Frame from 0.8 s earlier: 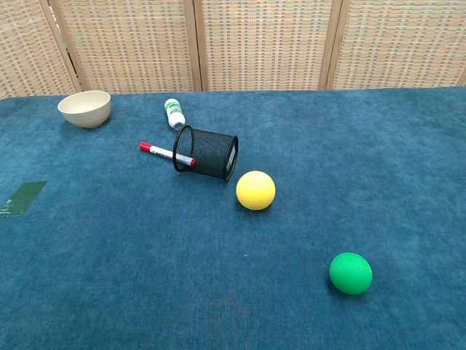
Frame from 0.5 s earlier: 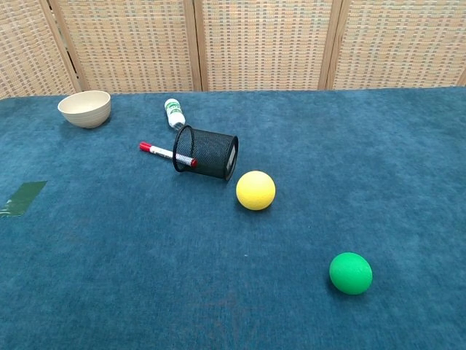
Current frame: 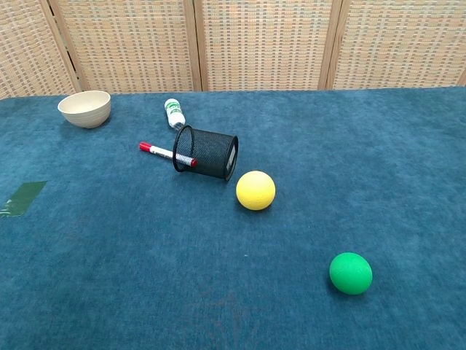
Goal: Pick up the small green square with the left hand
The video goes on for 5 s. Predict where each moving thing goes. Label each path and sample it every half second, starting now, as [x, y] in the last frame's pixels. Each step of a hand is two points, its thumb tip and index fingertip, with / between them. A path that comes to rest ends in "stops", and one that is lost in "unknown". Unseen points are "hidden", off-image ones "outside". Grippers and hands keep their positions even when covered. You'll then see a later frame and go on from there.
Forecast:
left hand: outside outside [2, 209]/[14, 173] [9, 215]/[19, 179] [12, 218]/[20, 182] [15, 210]/[22, 175] [6, 196]/[16, 162] [3, 197]/[12, 180] [8, 208]/[14, 198] [12, 213]/[17, 201] [15, 213]/[16, 204]

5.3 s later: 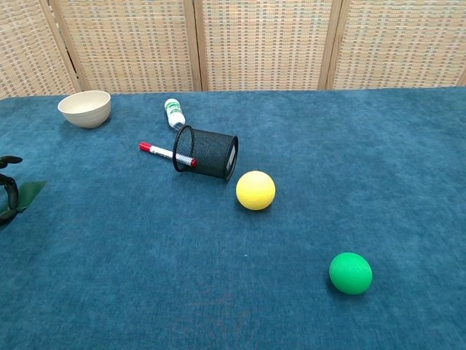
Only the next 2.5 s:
green piece of tape: [23, 198] [23, 197] [22, 191] [24, 148] [26, 113] hidden
left hand: [15, 211]/[12, 208] [16, 209]/[12, 206] [15, 192]/[12, 188] [16, 134]/[12, 130] [8, 97]/[2, 93] outside

